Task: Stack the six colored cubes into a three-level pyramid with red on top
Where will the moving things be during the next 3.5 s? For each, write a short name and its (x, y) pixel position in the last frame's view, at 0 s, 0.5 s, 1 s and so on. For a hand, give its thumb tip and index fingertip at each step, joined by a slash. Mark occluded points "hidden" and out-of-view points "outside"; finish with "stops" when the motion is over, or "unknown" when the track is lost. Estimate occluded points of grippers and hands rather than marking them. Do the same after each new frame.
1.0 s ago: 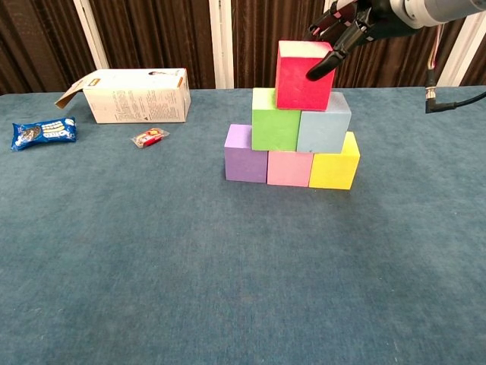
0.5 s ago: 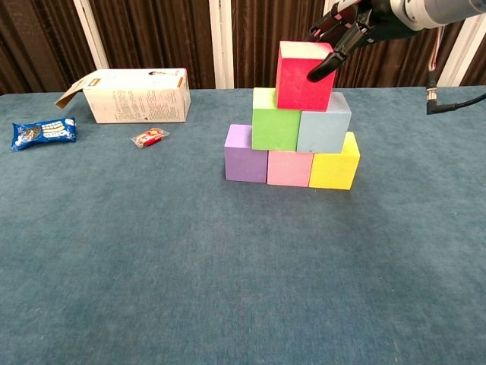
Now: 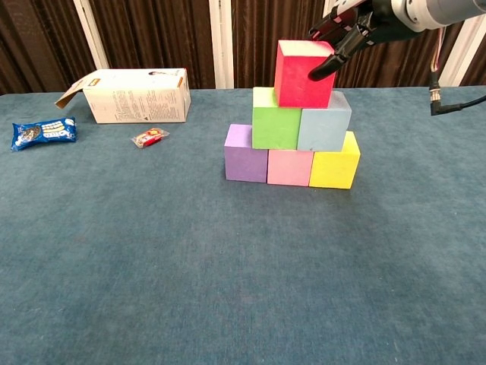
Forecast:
black robot hand: (312, 76)/(308, 43) (315, 79)/(308, 44) (312, 75)/(304, 42) (308, 74)/(295, 41) (323, 54)/(312, 22) (343, 30)/(339, 0) outside outside

